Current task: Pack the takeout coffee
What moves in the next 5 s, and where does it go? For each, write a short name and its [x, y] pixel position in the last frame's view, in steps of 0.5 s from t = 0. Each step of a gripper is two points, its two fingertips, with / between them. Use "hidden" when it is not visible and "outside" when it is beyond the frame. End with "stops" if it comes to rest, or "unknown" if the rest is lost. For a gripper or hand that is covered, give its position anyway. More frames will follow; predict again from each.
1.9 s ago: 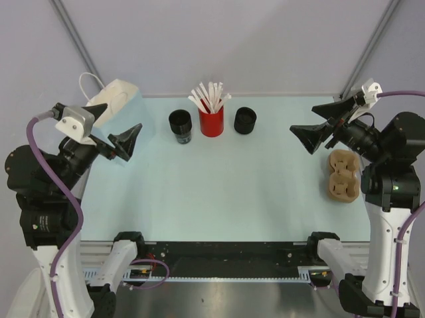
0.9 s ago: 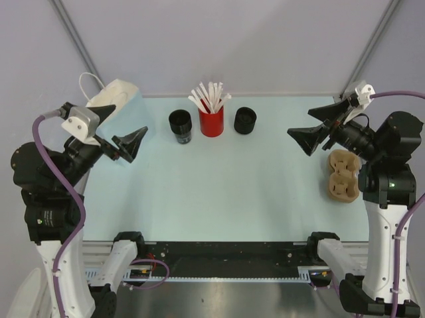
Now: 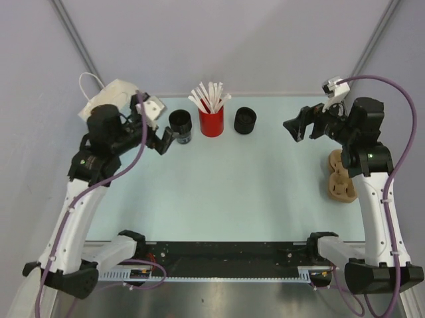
dark translucent cup: [181, 125] [181, 125] [181, 125] [181, 125] [181, 125] [181, 125] [181, 125] [181, 124] [180, 121] [180, 118] [181, 114]
robot's left gripper: [158, 112]/[178, 132] [183, 120]/[198, 137] [182, 110]/[196, 120] [187, 118]/[195, 124] [187, 118]/[194, 123] [188, 120]/[192, 123] [189, 120]/[191, 121] [190, 120]/[190, 120] [189, 121]/[189, 121] [188, 117]/[188, 117] [186, 114]/[186, 114]
robot's right gripper: [285, 122]/[307, 113] [279, 137]/[299, 128] [274, 139]/[294, 129] [274, 139]/[294, 128] [273, 139]/[293, 128] [272, 140]/[292, 128] [271, 141]/[291, 129] [270, 141]/[290, 130] [268, 143]/[288, 131] stops

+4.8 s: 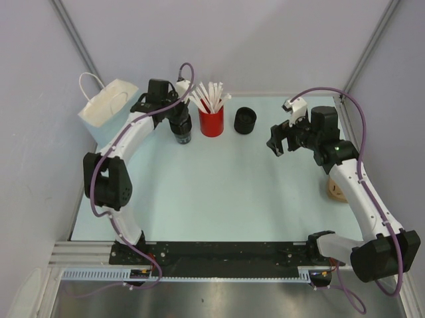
dark translucent cup: [179, 117] [183, 112] [187, 107] [200, 116] [228, 147] [229, 159] [235, 167] [238, 171] stops
robot's left gripper: [187, 116]/[187, 116] [186, 111]/[186, 111] [186, 99]/[186, 99] [213, 122]/[213, 122] [235, 150]/[235, 150] [236, 162]/[236, 162] [244, 171]/[244, 171] [246, 176]/[246, 176] [244, 171]/[248, 182] [234, 148]/[245, 170] [185, 122]/[201, 140]
robot's right gripper: [268, 143]/[287, 131] [267, 144]/[286, 132] [267, 143]/[287, 131] [269, 142]/[289, 131] [274, 139]/[295, 128] [281, 133]/[303, 125] [284, 132]/[308, 125] [284, 132]/[308, 125] [284, 132]/[308, 125] [279, 134]/[302, 126] [248, 138]/[265, 127]

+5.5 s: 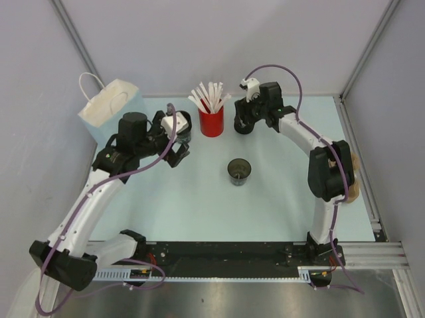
black cup lid: [246, 115] [246, 115] [246, 115] [246, 115] [245, 115] [245, 113] [247, 110] [248, 116] [240, 139] [234, 159] [233, 162]
robot's left gripper: [174, 132]/[189, 152] [173, 136]/[188, 156] [174, 136]/[189, 156] [175, 136]/[190, 155] [176, 136]/[190, 156] [176, 137]/[190, 156] [176, 136]/[191, 156] [182, 132]/[193, 156] [209, 136]/[212, 164] [227, 152]/[224, 178] [232, 157]/[229, 176]
robot's right gripper: [236, 120]/[248, 113] [235, 122]/[245, 117] [235, 120]/[243, 116] [238, 120]/[241, 118] [237, 120]/[239, 119] [236, 120]/[237, 119] [239, 110]/[241, 109] [242, 132]/[243, 131] [238, 163]/[238, 161] [234, 167]/[234, 166] [232, 169]/[232, 168]

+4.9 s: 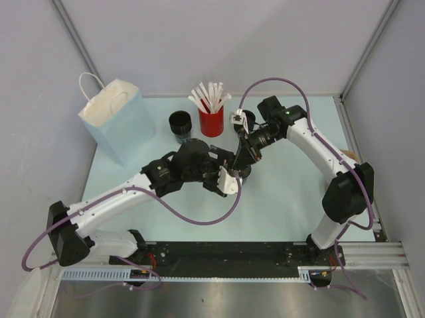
black cup lid: [233, 161] [232, 163] [231, 164] [231, 158] [232, 133] [238, 137] [240, 135] [240, 134] [240, 134] [238, 136] [238, 142]
robot's left gripper: [231, 155]/[227, 178] [234, 159]/[231, 174] [233, 165]/[232, 171] [228, 161]/[228, 166] [227, 132]/[230, 136] [236, 136]/[238, 138] [236, 136]/[237, 138] [236, 136]/[237, 138] [236, 137]/[238, 138] [233, 134]/[241, 141] [205, 113]/[217, 121]
robot's right gripper: [233, 169]/[233, 167] [232, 170]/[232, 169] [233, 170]/[233, 168] [260, 142]/[266, 132] [251, 152]/[260, 131] [238, 159]/[243, 142] [239, 162]/[241, 149] [237, 158]/[240, 146] [235, 152]/[237, 146] [235, 148]/[235, 148] [240, 156]/[240, 156]

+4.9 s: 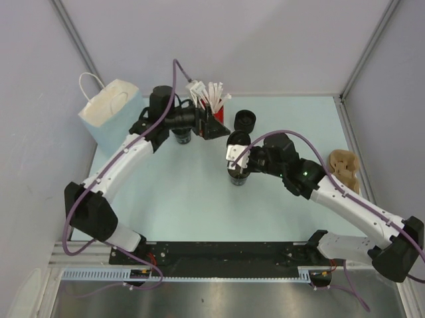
black cup lid: [238, 140] [237, 148] [240, 156] [241, 165] stops
robot's left gripper: [219, 124]/[230, 131] [172, 107]/[190, 121] [154, 119]/[174, 135] [156, 138]/[174, 155] [161, 143]/[178, 160] [162, 145]/[178, 162] stops
robot's right gripper: [238, 154]/[238, 154] [240, 152]/[240, 152] [240, 162]/[240, 162] [242, 172]/[242, 172] [238, 176]/[238, 176] stops

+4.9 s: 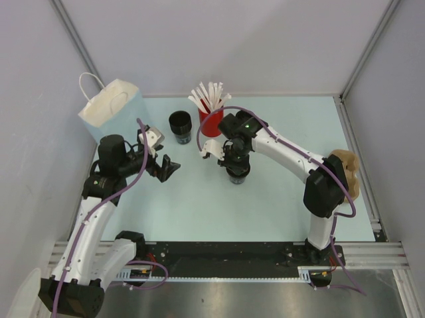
robot's left gripper: [163, 147]/[180, 164] [164, 147]/[180, 164] [163, 147]/[179, 164] [167, 149]/[181, 166] [196, 147]/[207, 166] [223, 149]/[234, 163] [229, 152]/[239, 165] [231, 157]/[240, 168] [234, 162]/[239, 168] stops
robot's right gripper: [237, 173]/[237, 173] [237, 174]/[237, 172] [237, 174]/[237, 171] [240, 162]/[242, 152] [263, 157]/[269, 149] [268, 161]/[275, 154] [268, 161]/[275, 153] [268, 161]/[275, 153] [267, 162]/[274, 154] [258, 162]/[264, 157] [251, 163]/[254, 161]

